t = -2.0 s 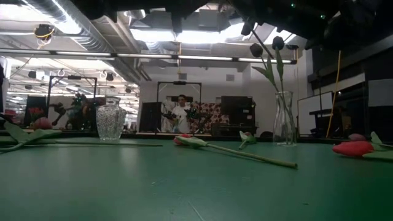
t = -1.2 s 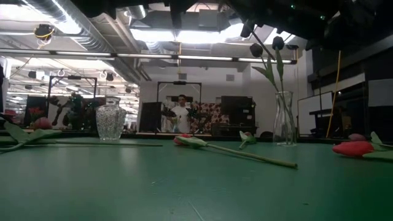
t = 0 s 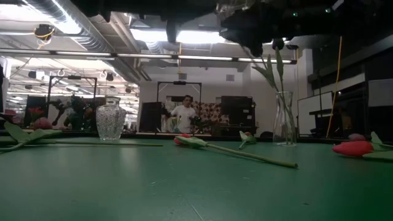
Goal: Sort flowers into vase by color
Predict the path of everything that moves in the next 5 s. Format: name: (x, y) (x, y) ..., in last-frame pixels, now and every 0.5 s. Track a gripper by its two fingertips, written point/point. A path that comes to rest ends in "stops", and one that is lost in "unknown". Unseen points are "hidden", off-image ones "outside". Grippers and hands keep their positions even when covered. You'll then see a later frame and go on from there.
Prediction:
black tulip: (223, 20) (220, 33) (220, 36) (220, 37) (219, 37) (216, 34) (239, 23) (275, 18) (287, 29) (288, 43) (289, 57)
robot's left gripper: (215, 8)/(215, 6) (212, 25)/(213, 23) (216, 14)/(217, 14) (216, 16)/(216, 15) (215, 17)/(216, 16) (214, 18)/(216, 15) (205, 26)/(211, 17) (205, 20)/(211, 10) outside outside outside
robot's right gripper: (220, 21)/(219, 32) (223, 33)/(222, 42) (221, 42)/(220, 51) (219, 46)/(218, 55) (218, 55)/(218, 58) (214, 51)/(214, 51) (226, 35)/(226, 35) (271, 30)/(271, 30) (283, 42)/(283, 42) (284, 58)/(284, 58) (282, 68)/(283, 69)

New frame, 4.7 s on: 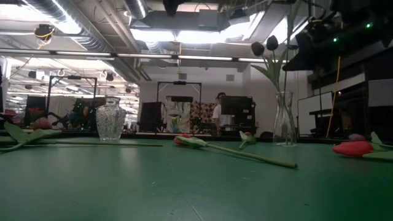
black tulip: (289, 48) (289, 64) (292, 76) (294, 79) (296, 81) stops
purple tulip: (28, 136) (28, 136) (28, 136) (28, 136) (28, 136) (28, 136) (28, 136) (28, 136) (28, 136) (35, 134) (59, 116)
robot's left gripper: outside outside outside (174, 11)/outside (123, 51)/(123, 39) (88, 82)/(95, 78) (38, 110)/(58, 113) (24, 118)/(48, 122) (35, 134)/(58, 135) (51, 133)/(53, 133) (76, 120)/(76, 120)
robot's right gripper: (284, 65)/(284, 65) (282, 70)/(284, 71) (282, 69)/(289, 74) (301, 75)/(308, 79) (300, 73)/(306, 79) (300, 72)/(305, 79) (300, 72)/(305, 79) (300, 72)/(305, 79) (300, 72)/(305, 79) (300, 72)/(305, 79) (295, 60)/(298, 71)

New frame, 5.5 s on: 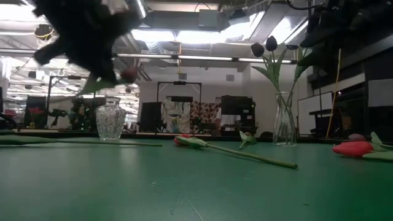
robot's left gripper: (116, 82)/(116, 82) outside outside outside outside outside outside outside outside outside outside
robot's right gripper: (301, 40)/(299, 59) outside/(280, 3) outside outside outside outside outside outside outside outside outside

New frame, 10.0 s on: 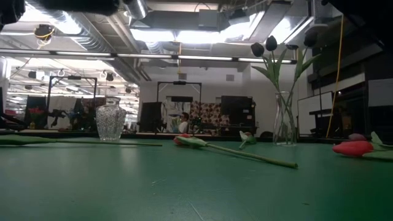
purple tulip: (247, 139) (247, 139) (247, 139) (251, 139) (255, 139) (236, 95) (211, 40) hidden hidden hidden hidden
robot's right gripper: outside (164, 45)/(162, 50) (235, 99)/(225, 96) (253, 141)/(237, 135) (246, 141)/(242, 140) (228, 110)/(228, 110) (195, 49)/(194, 49) outside outside outside outside

